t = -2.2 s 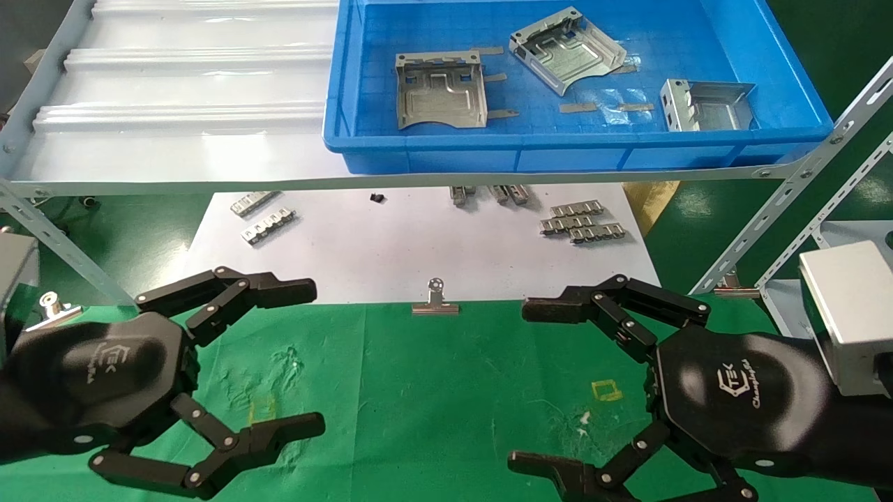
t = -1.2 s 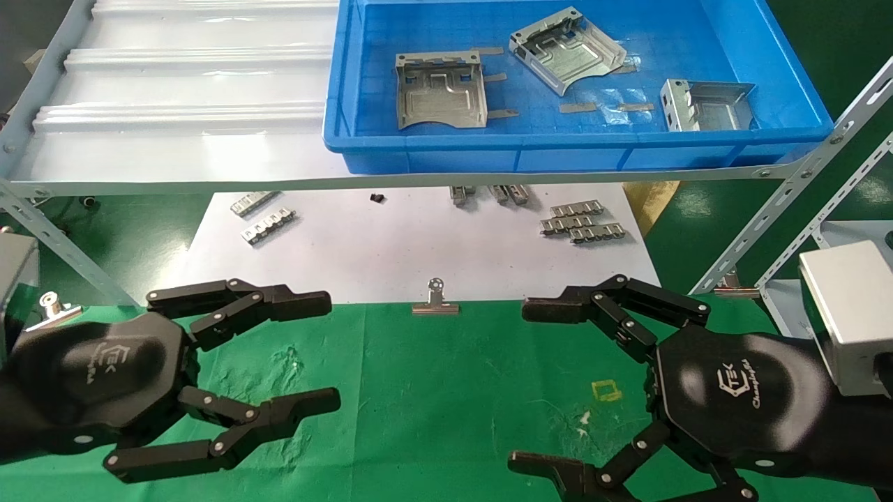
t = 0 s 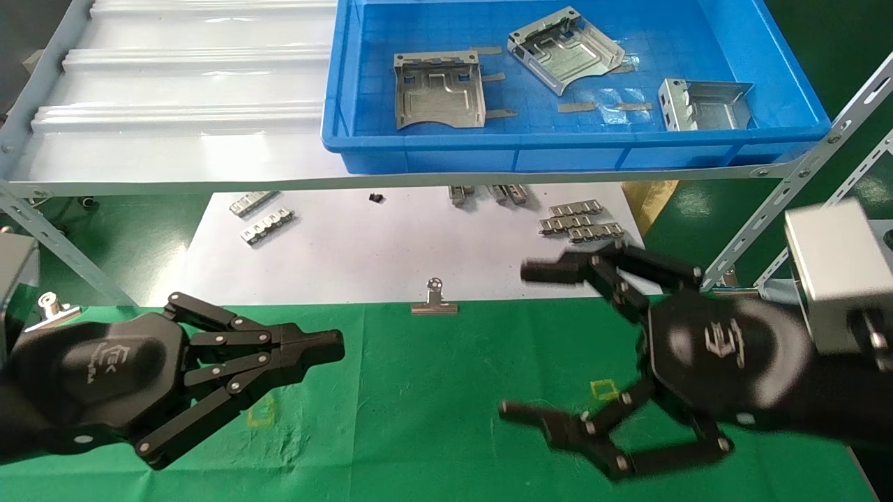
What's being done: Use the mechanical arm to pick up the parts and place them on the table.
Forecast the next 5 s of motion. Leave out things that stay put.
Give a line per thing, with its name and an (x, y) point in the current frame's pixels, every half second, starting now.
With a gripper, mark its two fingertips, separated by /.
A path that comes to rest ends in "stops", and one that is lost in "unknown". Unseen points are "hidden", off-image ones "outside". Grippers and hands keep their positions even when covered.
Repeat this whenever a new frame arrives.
stamped metal bracket: (567, 50) (567, 50) (567, 50) (567, 50) (568, 50) (562, 29) (554, 3) (529, 32) (551, 174) (568, 373) (583, 404)
robot's left gripper: (317, 382)/(317, 374) (317, 381)/(317, 375) (316, 389)/(316, 367) (310, 414)/(310, 347) (298, 437)/(299, 331) (293, 444)/(295, 327) stops
robot's right gripper: (499, 360)/(517, 257) (499, 78)/(546, 27) (512, 62)/(559, 21) (512, 76)/(552, 43) (511, 70)/(536, 52) (523, 68)/(530, 62) (503, 24)/(505, 22) (490, 74)/(492, 70) (527, 224)/(527, 219) (569, 447)/(568, 443) (604, 462)/(603, 458)

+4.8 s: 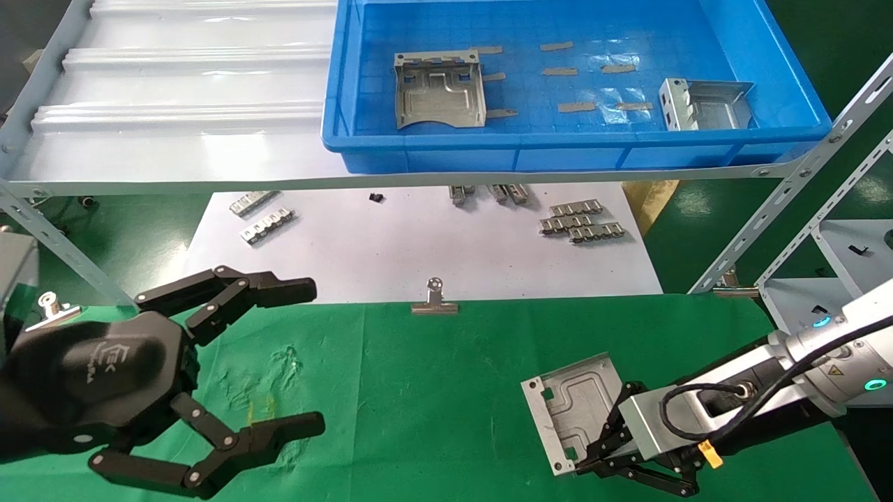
stamped metal bracket: (576, 413) (591, 394) (598, 386) (608, 383) (612, 379) (612, 376) stops
robot's right gripper: (595, 475)/(594, 472) (606, 448)/(605, 445) (605, 450)/(603, 447) (615, 444)/(614, 440) (613, 433)/(613, 430) (615, 427)/(614, 424) (614, 418)/(611, 410) (591, 406)/(585, 373) (584, 410)/(575, 353) (544, 421)/(540, 351) (508, 419)/(513, 343)

